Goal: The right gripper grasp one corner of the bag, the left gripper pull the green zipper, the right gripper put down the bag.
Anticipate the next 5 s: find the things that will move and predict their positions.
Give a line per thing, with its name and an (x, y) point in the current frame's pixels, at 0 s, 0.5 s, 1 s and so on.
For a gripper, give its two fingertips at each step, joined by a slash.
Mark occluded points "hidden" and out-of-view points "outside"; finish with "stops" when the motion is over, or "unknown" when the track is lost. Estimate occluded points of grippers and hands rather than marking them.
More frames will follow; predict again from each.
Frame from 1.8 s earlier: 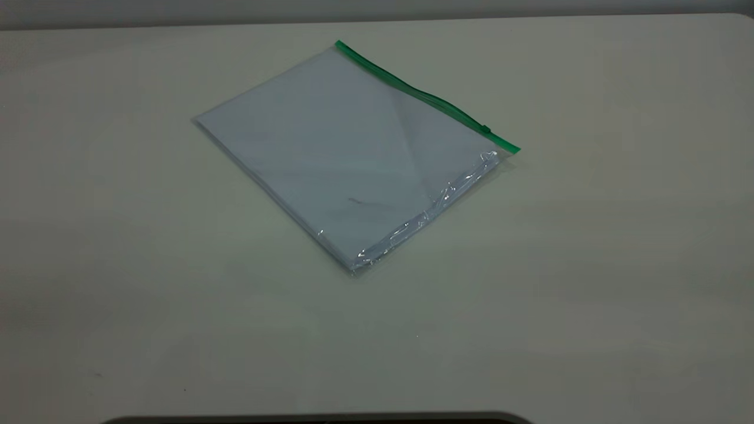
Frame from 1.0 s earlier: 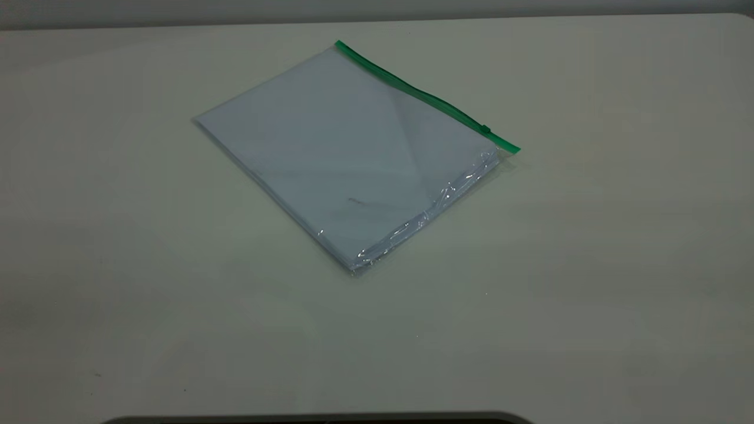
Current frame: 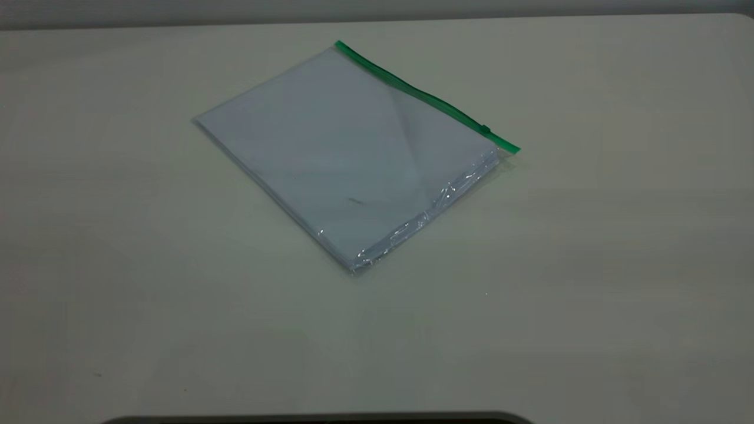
clear plastic bag with green zipper: (350, 152) (350, 152) (350, 152) (350, 152) (350, 152) (350, 152) (350, 152) (350, 152) (349, 151) (345, 157) (351, 184)
robot's right gripper: outside outside outside (675, 77)/(712, 92) (562, 121)/(590, 133) (519, 131)/(546, 149) (509, 142)/(535, 161) (487, 146)/(511, 165) (456, 145)/(478, 161) (453, 137)/(454, 138) (466, 137)/(467, 137)

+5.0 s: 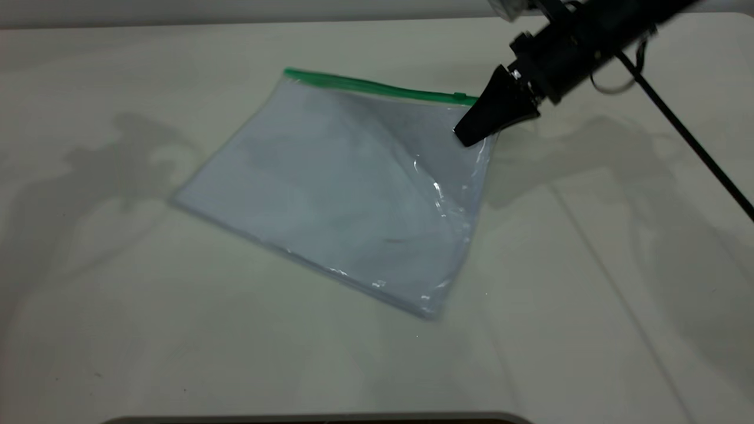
clear plastic bag with green zipper: (351, 184) (314, 165) (283, 149) (263, 150) (253, 165) (253, 165) (253, 165) (253, 165) (253, 165) (254, 165) (280, 151)
robot's left gripper: outside outside/(215, 16) outside/(276, 8) outside/(301, 2) outside/(310, 23) (294, 38)/(310, 63) (302, 17)/(316, 38) (305, 29)/(317, 47) (308, 35)/(316, 46) (310, 39)/(312, 41) (291, 37)/(293, 39)
robot's right gripper: (466, 137)/(467, 137) (408, 100)/(408, 100) (363, 41)/(364, 41) (326, 63)/(326, 63) (318, 69)/(318, 69) (318, 69)/(318, 69) (318, 70)/(318, 69) (318, 70)/(318, 69) (318, 70)/(318, 69) (319, 70)/(319, 70) (354, 38)/(355, 37)

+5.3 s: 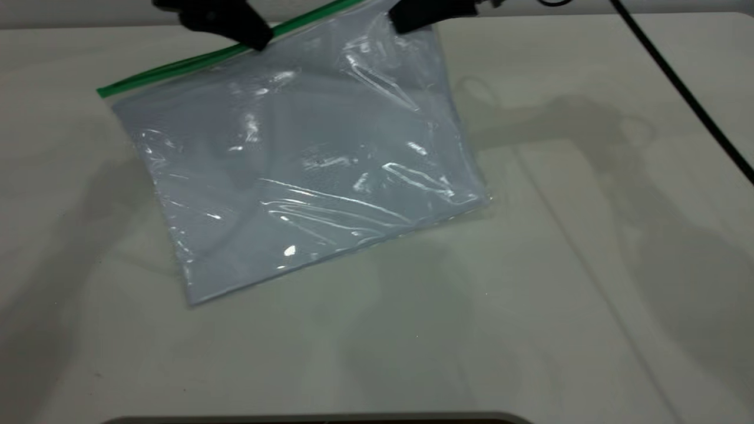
clear plastic bag with green zipper: (300, 140) (329, 143) (349, 146) (358, 157) (365, 173) (370, 186) stops
robot's left gripper: (262, 44)/(264, 46) (189, 83)/(190, 85) (173, 91)/(175, 93) (159, 97)/(178, 107) outside outside outside outside outside outside outside
robot's right gripper: (401, 18)/(402, 18) (431, 24)/(432, 25) (438, 30)/(440, 30) (457, 53)/(477, 56) outside outside outside outside outside outside outside

